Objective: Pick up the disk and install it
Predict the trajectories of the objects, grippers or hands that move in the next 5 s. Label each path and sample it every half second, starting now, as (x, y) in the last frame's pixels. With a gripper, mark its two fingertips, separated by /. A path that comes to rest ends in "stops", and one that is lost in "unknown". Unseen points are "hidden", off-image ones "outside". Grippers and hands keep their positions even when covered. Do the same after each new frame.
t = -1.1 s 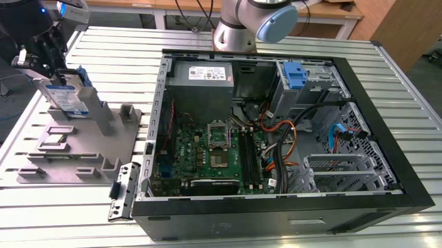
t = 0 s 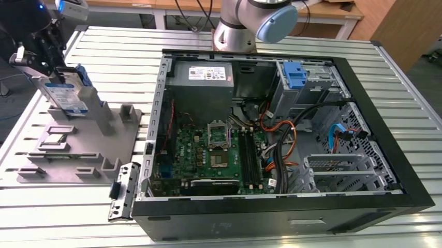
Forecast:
hard disk in blue caddy: (67, 91) (67, 90) (66, 90) (66, 90) (65, 88) (64, 87) (64, 86) (64, 86) (63, 85) stops
black robot gripper: (61, 82)/(64, 75) (61, 81)/(64, 75) (61, 81)/(63, 74) (60, 81)/(63, 74) (59, 79)/(62, 72) (58, 78)/(61, 71) (58, 77)/(61, 70) (58, 77)/(60, 70) (57, 76)/(59, 69) (55, 74)/(58, 67) (54, 73)/(58, 66)

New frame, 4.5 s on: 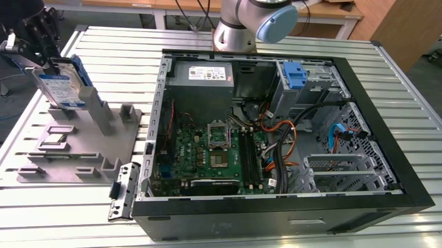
black robot gripper: (55, 74)/(58, 67) (54, 73)/(58, 66) (54, 72)/(57, 65) (54, 72)/(57, 65) (53, 72)/(56, 65) (53, 71)/(56, 64) (52, 71)/(56, 64) (52, 71)/(56, 64) (52, 69)/(55, 63) (50, 68)/(54, 61) (49, 66)/(52, 59)

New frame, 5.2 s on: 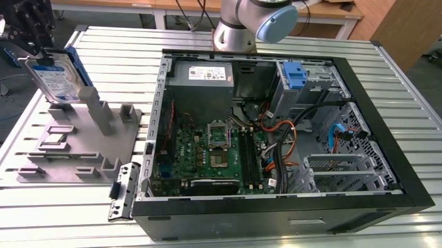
hard disk in blue caddy: (58, 76) (57, 74) (56, 72) (55, 70) (54, 68) (53, 67) stops
black robot gripper: (48, 65)/(52, 58) (47, 62)/(50, 55) (45, 60)/(48, 53) (43, 58)/(47, 51) (41, 55)/(45, 48) (41, 54)/(44, 47) (40, 53)/(43, 47) stops

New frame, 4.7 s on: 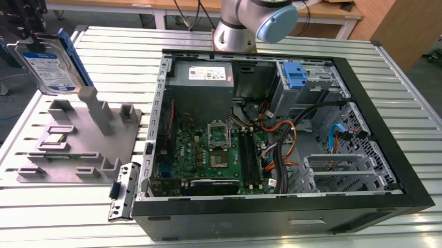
hard disk in blue caddy: (52, 65) (52, 64) (51, 63) (50, 63) (50, 63) (50, 61) (49, 60) stops
black robot gripper: (39, 51)/(42, 44) (38, 50)/(41, 43) (38, 49)/(41, 43) (37, 49)/(41, 42) (37, 49)/(41, 42) (36, 47)/(39, 40) (34, 45)/(38, 38) (32, 43)/(36, 36) stops

